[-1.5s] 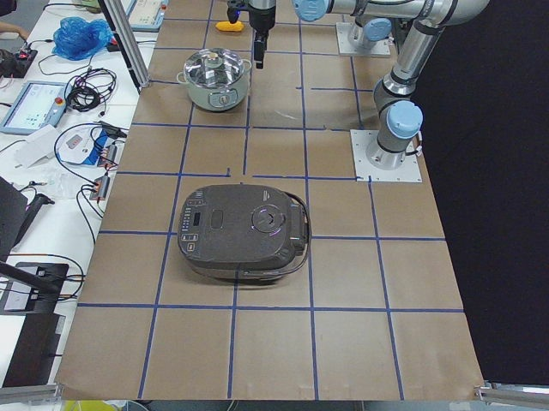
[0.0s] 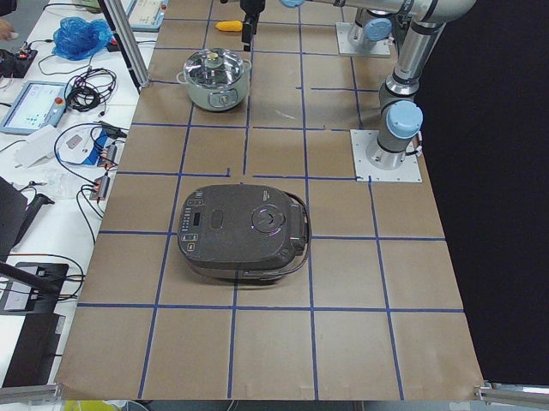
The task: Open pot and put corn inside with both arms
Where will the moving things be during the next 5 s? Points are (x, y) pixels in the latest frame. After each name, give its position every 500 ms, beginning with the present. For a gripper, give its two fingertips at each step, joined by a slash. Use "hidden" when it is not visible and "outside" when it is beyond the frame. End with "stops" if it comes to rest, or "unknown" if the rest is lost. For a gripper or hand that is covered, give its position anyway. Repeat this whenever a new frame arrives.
glass pot lid: (214, 66) (214, 66) (214, 66) (214, 66) (214, 66) (214, 64) (217, 58) (220, 51) (216, 70) (212, 102) (209, 132)
yellow corn cob: (229, 27) (229, 27) hidden hidden hidden (226, 24) (214, 13) (202, 2) (197, 26) hidden hidden
left gripper: (246, 51)/(247, 44) (227, 44)/(228, 37) (217, 54)/(218, 47) (207, 64)/(209, 56) (209, 63)/(210, 57) (212, 60)/(213, 56) (216, 52)/(216, 48) (219, 44)/(219, 40) (214, 66)/(215, 60) (209, 99)/(210, 94) (205, 130)/(206, 125)
right gripper: outside outside outside outside outside outside outside outside (197, 34)/(199, 28) (204, 49)/(205, 43) (211, 64)/(212, 59)

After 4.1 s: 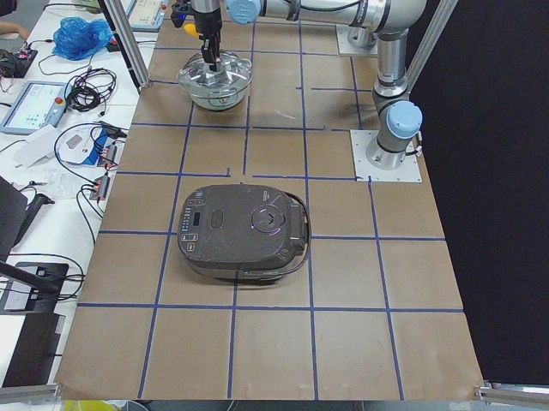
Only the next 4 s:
glass pot lid: (215, 74) (211, 108) (209, 134) (209, 143) (209, 148) stops
yellow corn cob: (196, 31) hidden hidden hidden hidden hidden (212, 79) stops
left gripper: (213, 69)/(214, 64) (208, 105)/(209, 100) (205, 132)/(206, 127) (205, 140)/(206, 135) (203, 145)/(205, 138) (214, 125)/(215, 117) (237, 83)/(237, 74) (240, 75)/(240, 68) (240, 75)/(240, 68)
right gripper: (197, 34)/(199, 28) (205, 52)/(207, 46) (212, 65)/(212, 60) (214, 67)/(214, 62) (217, 57)/(217, 52) (220, 49)/(220, 43) outside outside outside

